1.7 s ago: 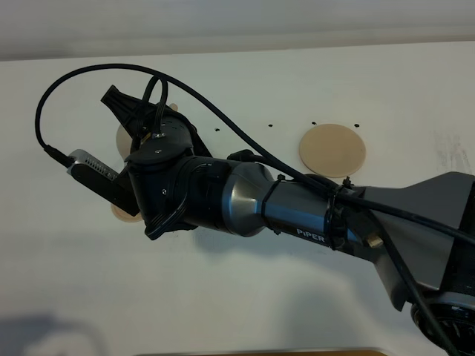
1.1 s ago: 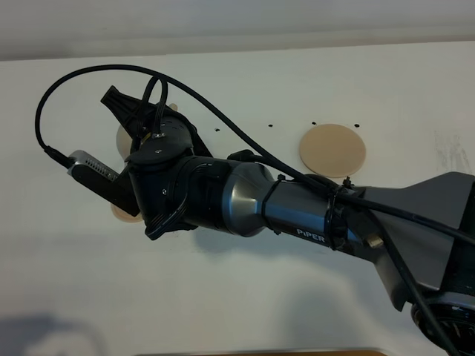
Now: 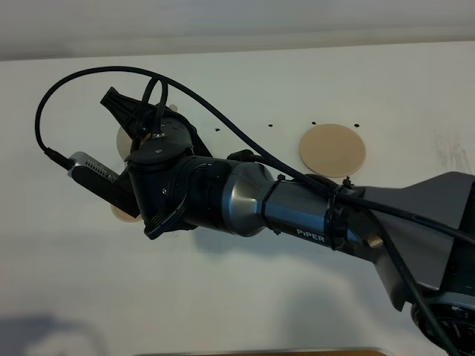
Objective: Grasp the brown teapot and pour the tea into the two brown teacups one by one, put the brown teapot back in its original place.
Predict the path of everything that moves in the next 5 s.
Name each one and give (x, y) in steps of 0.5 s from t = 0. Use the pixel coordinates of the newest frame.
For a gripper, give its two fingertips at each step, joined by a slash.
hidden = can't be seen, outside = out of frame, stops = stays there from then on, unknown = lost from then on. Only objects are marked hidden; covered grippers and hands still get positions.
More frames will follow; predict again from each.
brown teapot: (148, 144) (146, 147) (143, 150) (154, 154) (146, 221) (127, 237) (139, 239) (166, 207) (229, 137) (292, 116) (319, 128)
black robot gripper: (172, 127)/(166, 119) (173, 137)/(168, 128) (173, 147)/(170, 137) (183, 167)/(185, 157) (172, 237)/(176, 228) (154, 255)/(158, 246) (164, 255)/(169, 246) (192, 225)/(197, 218) (253, 161)/(261, 156) (308, 139)/(318, 135) (333, 149)/(343, 145)

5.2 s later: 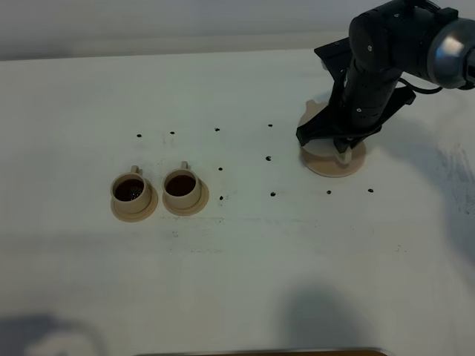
brown teapot: (328, 132) (330, 137) (332, 143) (330, 140) (330, 144) (334, 147) stops
black robot gripper: (341, 152)/(351, 148) (342, 157)/(353, 153) (344, 164)/(355, 160) (341, 162)/(351, 158) (341, 166)/(352, 162) (348, 168)/(358, 165) (340, 168)/(372, 157) (342, 148)/(385, 136) (363, 122)/(411, 109) (410, 85)/(458, 74) outside

